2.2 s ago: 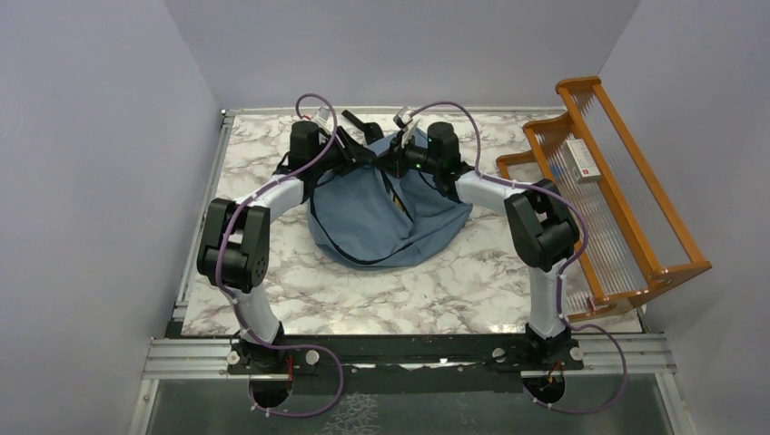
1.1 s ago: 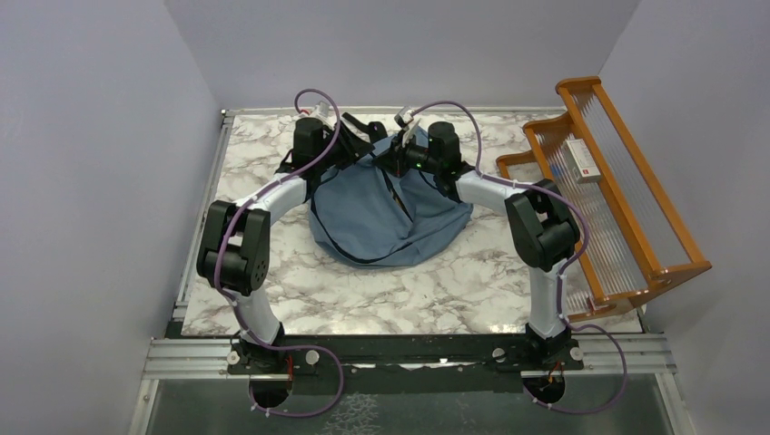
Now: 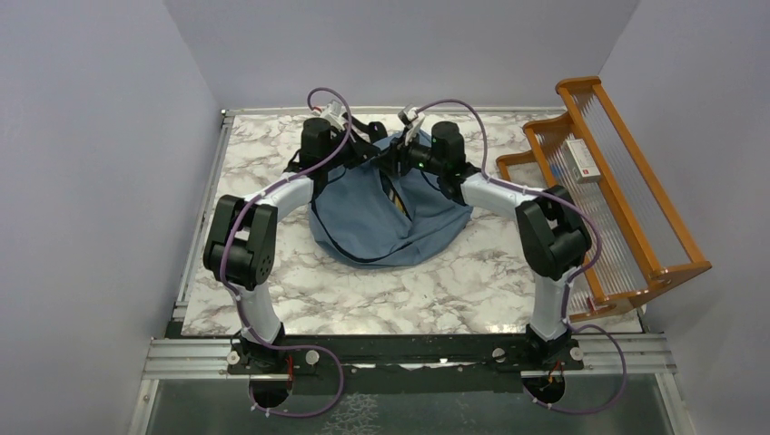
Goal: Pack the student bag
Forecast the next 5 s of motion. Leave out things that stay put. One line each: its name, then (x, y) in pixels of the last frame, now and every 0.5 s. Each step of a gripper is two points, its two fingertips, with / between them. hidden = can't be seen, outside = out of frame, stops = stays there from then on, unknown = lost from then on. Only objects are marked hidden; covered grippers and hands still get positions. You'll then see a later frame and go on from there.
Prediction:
robot's left gripper: (380, 149)/(380, 149) (396, 158)/(396, 158) (406, 176)/(406, 176) (405, 177)/(405, 177) (398, 159)/(398, 159) (398, 158)/(398, 158) (397, 158)/(397, 158) (398, 159)/(398, 159) (396, 158)/(396, 158) (378, 154)/(390, 153) (355, 159)/(370, 166)
robot's right gripper: (371, 161)/(379, 154) (409, 144)/(416, 142) (408, 161)/(413, 161) (409, 171)/(416, 169) (407, 173)/(415, 166) (398, 167)/(404, 160) (393, 169)/(399, 163) (388, 172)/(392, 167) (388, 166)/(390, 165) stops

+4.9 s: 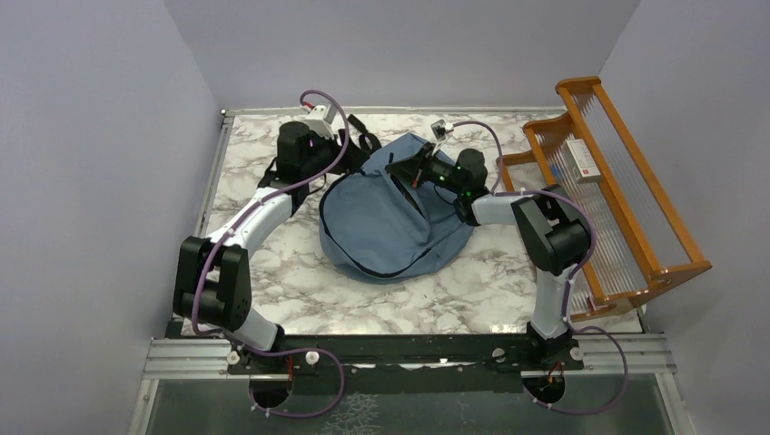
robot's left gripper: (353, 152)/(369, 154) (365, 167)/(372, 180) (374, 169)/(377, 181) (381, 163)/(384, 175) (386, 172)/(386, 172) (383, 172)/(383, 172) (376, 173)/(376, 173) (375, 170)/(375, 170) (374, 165)/(375, 167) (343, 121)/(360, 131) (287, 163)/(321, 159)
robot's right gripper: (388, 165)/(388, 165) (387, 167)/(387, 167) (387, 167)/(387, 167) (387, 167)/(387, 167) (388, 169)/(388, 169) (393, 178)/(393, 178) (408, 200)/(408, 200) (423, 216)/(423, 216) (428, 226)/(430, 225) (441, 202)/(452, 198) (471, 181)/(505, 179)

